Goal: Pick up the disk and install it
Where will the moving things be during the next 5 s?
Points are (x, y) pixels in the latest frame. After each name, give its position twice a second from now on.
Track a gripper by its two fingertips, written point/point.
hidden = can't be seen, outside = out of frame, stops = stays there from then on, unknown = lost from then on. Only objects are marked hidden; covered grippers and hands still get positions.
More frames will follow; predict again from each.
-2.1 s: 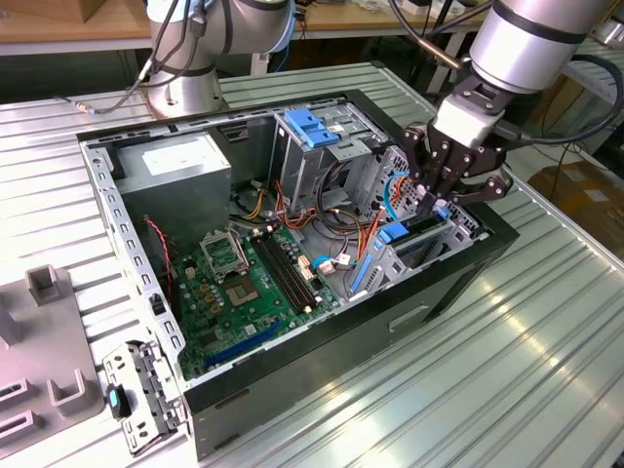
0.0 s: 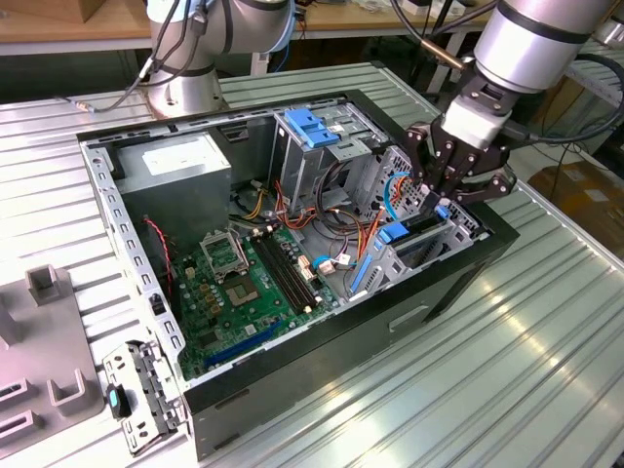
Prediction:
gripper: (428, 208)/(429, 208) (435, 204)/(436, 205) (442, 201)/(443, 201) (444, 200)/(444, 200) (445, 198)/(446, 199) (446, 196)/(447, 196) (448, 195)/(448, 195) (449, 193)/(449, 193) (451, 188)/(451, 188) stops

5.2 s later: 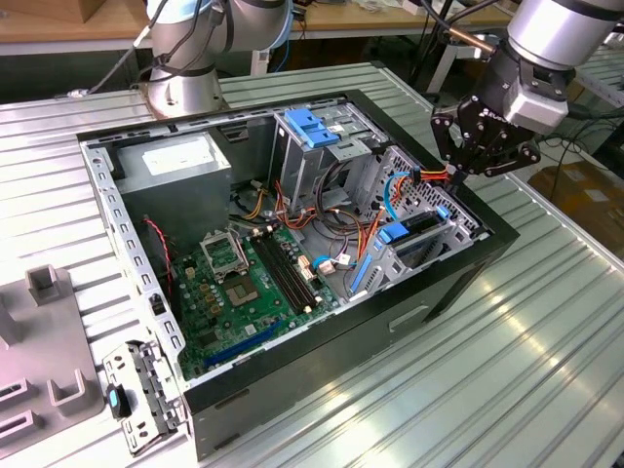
gripper: (451, 184)/(451, 184) (455, 180)/(456, 180) (451, 173)/(451, 173) (448, 171)/(449, 171) (450, 170)/(450, 170) (451, 164)/(457, 165) (448, 163)/(458, 165) (444, 163)/(459, 166) (444, 168)/(459, 170) stops

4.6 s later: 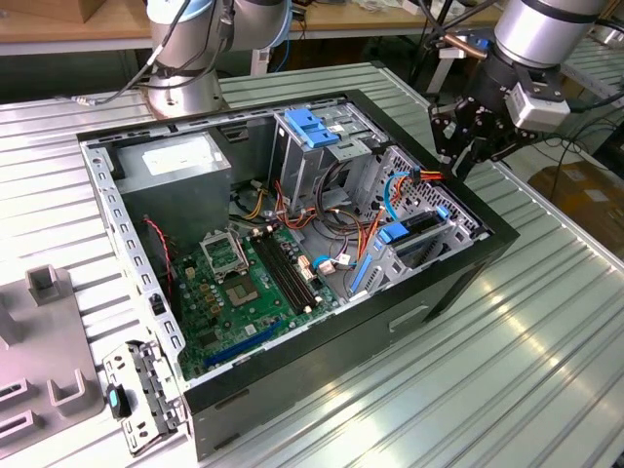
black SATA power connector with coloured wires: (449, 176) (449, 176) (448, 175) (445, 175) (444, 175) (442, 176) (441, 177) (439, 178) (438, 180) stops
gripper: (445, 171)/(460, 173) (445, 171)/(460, 172) (450, 171)/(455, 172) (446, 170)/(451, 171) (446, 171)/(451, 172) (445, 172)/(450, 173) (443, 173)/(448, 174) (439, 175)/(444, 176) stops

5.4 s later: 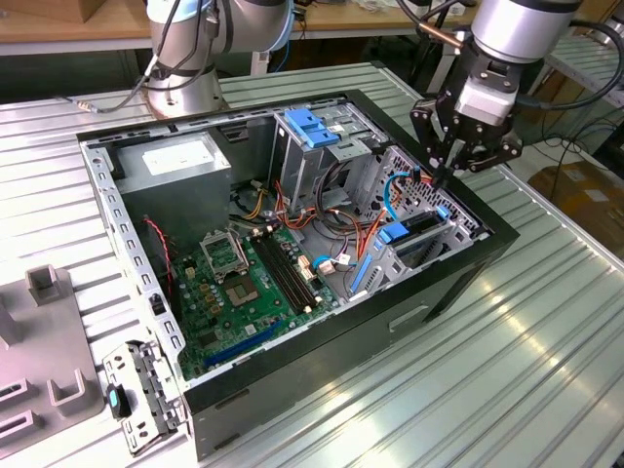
black SATA power connector with coloured wires: (435, 182) (434, 184) (433, 185) (432, 187) (431, 189) (429, 191) stops
gripper: (438, 178)/(443, 180) (437, 180)/(442, 182) (436, 181)/(441, 183) (436, 183)/(441, 186) (436, 185)/(441, 187) (435, 186)/(439, 189) stops

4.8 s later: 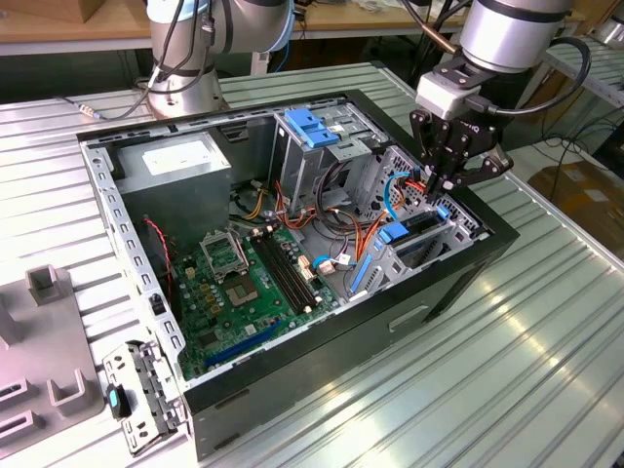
black SATA power connector with coloured wires: (427, 193) (426, 196) (424, 198) (423, 201) (422, 204) stops
gripper: (434, 190)/(438, 193) (434, 191)/(437, 194) (431, 194)/(435, 197) (428, 197)/(431, 200) (427, 201)/(430, 204) (428, 203)/(431, 206) stops

